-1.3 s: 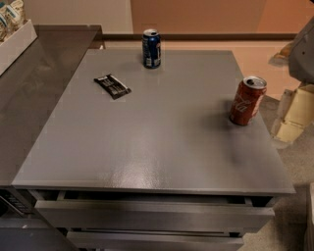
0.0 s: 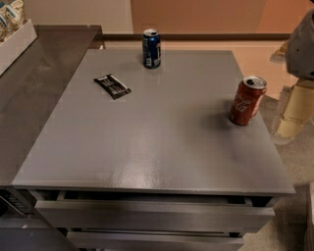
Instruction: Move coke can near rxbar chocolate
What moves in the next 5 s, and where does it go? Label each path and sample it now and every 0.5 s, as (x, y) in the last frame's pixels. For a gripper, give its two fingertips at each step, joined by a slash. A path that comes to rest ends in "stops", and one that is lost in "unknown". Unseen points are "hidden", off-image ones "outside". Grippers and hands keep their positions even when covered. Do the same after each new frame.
red coke can: (248, 101) (248, 101) (248, 101) (248, 101) (248, 101) (248, 101) (248, 101) (247, 101) (247, 101) (245, 100) (228, 89)
robot gripper: (278, 140)/(272, 58) (279, 131)/(276, 53) (275, 122)/(278, 51) (267, 118)/(274, 54) (262, 116)/(271, 57) (259, 116)/(268, 61) (256, 119)/(263, 66) (250, 112)/(256, 77) (247, 107)/(253, 81) (245, 106)/(251, 80) (229, 96)/(235, 69)

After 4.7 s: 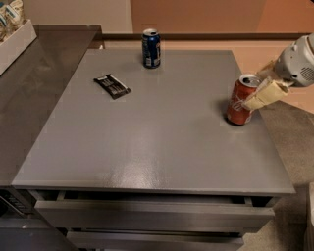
red coke can: (244, 100) (221, 84) (201, 74) (184, 67) (167, 59) (160, 60) (153, 61) (150, 62) (145, 65) (143, 67) (144, 67)
robot gripper: (244, 106)/(250, 79) (221, 90)/(227, 64) (199, 80)/(206, 56) (179, 72)/(187, 51) (159, 65)/(168, 46) (152, 65)/(161, 47) (145, 66)/(155, 48) (142, 66)/(152, 48) (138, 69)/(148, 51) (136, 71)/(147, 53) (133, 76)/(148, 50)

